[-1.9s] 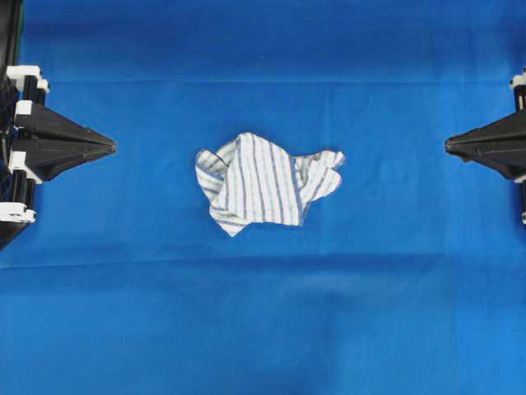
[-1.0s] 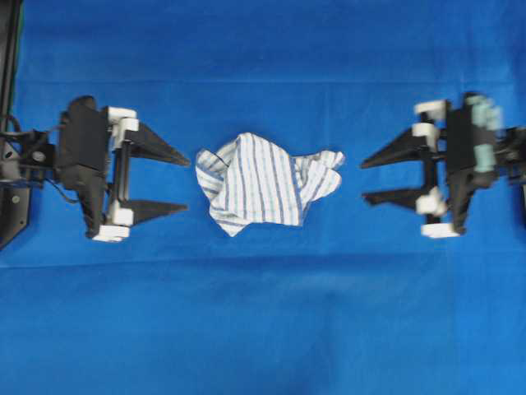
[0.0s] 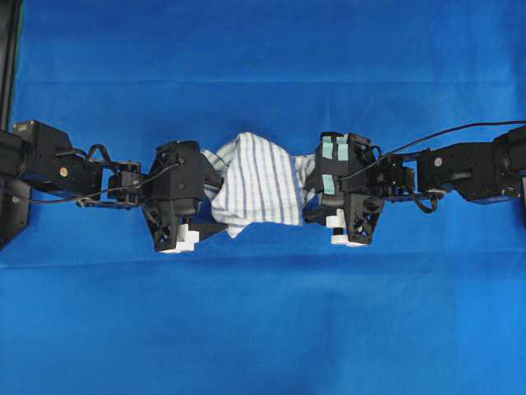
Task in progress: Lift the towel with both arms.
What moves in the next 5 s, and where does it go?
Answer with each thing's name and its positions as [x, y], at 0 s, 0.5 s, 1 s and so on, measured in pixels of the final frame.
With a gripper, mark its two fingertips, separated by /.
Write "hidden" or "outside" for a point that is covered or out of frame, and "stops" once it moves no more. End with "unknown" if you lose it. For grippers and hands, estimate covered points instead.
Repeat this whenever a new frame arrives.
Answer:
white towel with blue stripes: [261, 183] [258, 177] [253, 166] [246, 134] [245, 117] [237, 117] [226, 152] [224, 161] [224, 161] [224, 161] [230, 157]
robot's left gripper: [228, 185]/[227, 234] [221, 205]/[221, 212] [213, 185]/[213, 193] [195, 136]/[195, 145] [191, 119]/[191, 130] [188, 104]/[188, 140] [175, 79]/[173, 160] [180, 132]/[180, 195] [182, 157]/[183, 213] [188, 175]/[188, 226] [185, 197]/[185, 207]
robot's right gripper: [305, 222]/[306, 177] [309, 203]/[310, 187] [318, 169]/[320, 151] [328, 117]/[331, 95] [330, 83]/[334, 57] [330, 95]/[336, 45] [335, 107]/[344, 32] [310, 159]/[313, 96] [294, 180]/[297, 129] [288, 191]/[291, 144] [290, 175]/[290, 160]

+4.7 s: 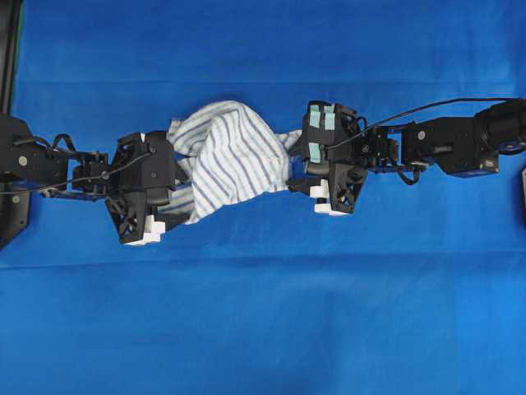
white towel with blue stripes: [224, 161] [235, 153] [246, 145] [262, 121] [275, 89] [276, 120] [278, 160] [278, 160] [278, 160] [278, 160] [277, 155]
robot's left gripper: [189, 178]/[189, 225] [185, 198]/[185, 202] [194, 179]/[194, 183] [200, 127]/[200, 132] [203, 95]/[204, 102] [206, 84]/[206, 99] [204, 48]/[209, 129] [219, 111]/[220, 180] [231, 172]/[228, 231] [235, 194]/[231, 247] [234, 199]/[231, 248]
robot's right gripper: [288, 190]/[291, 144] [292, 176]/[292, 160] [300, 152]/[302, 134] [337, 107]/[339, 84] [364, 61]/[368, 33] [365, 61]/[369, 33] [363, 86]/[375, 5] [354, 133]/[362, 66] [327, 173]/[333, 120] [317, 191]/[322, 144] [314, 191]/[321, 146]

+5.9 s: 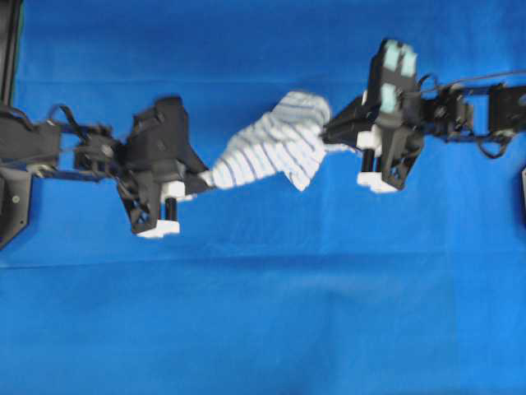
white towel with blue stripes: [275, 146] [280, 114] [285, 81] [289, 48] [300, 97] [308, 136] [308, 136] [308, 136] [308, 135] [308, 133] [307, 128]
robot's left gripper: [221, 184]/[221, 189] [213, 136]/[214, 142] [188, 74]/[188, 81] [187, 67]/[188, 80] [179, 27]/[183, 112] [221, 66]/[227, 140] [256, 123]/[260, 183] [269, 157]/[273, 209] [269, 166]/[272, 214] [263, 179]/[263, 184] [259, 160]/[260, 165]
robot's right gripper: [322, 141]/[325, 123] [343, 89]/[346, 67] [364, 26]/outside [375, 18]/outside [381, 42]/outside [376, 93]/[392, 23] [373, 151]/[383, 96] [357, 175]/[364, 126] [352, 178]/[359, 134] [353, 162]/[356, 148] [355, 135]/[358, 119]

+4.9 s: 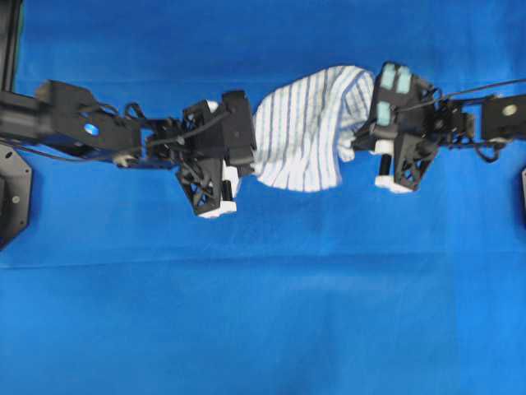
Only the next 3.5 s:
white towel with blue stripes: [308, 132] [307, 117] [302, 78] [300, 62] [285, 107] [288, 113] [290, 120] [292, 125]
robot's left gripper: [260, 167]/[260, 171] [253, 127]/[254, 133] [247, 83]/[248, 90] [238, 61]/[238, 68] [215, 14]/[222, 101] [221, 35]/[227, 115] [229, 75]/[237, 141] unknown
robot's right gripper: [353, 147]/[356, 131] [372, 74]/[377, 54] [380, 14]/outside outside [389, 16]/outside [379, 42]/outside [362, 102]/[378, 39] unknown

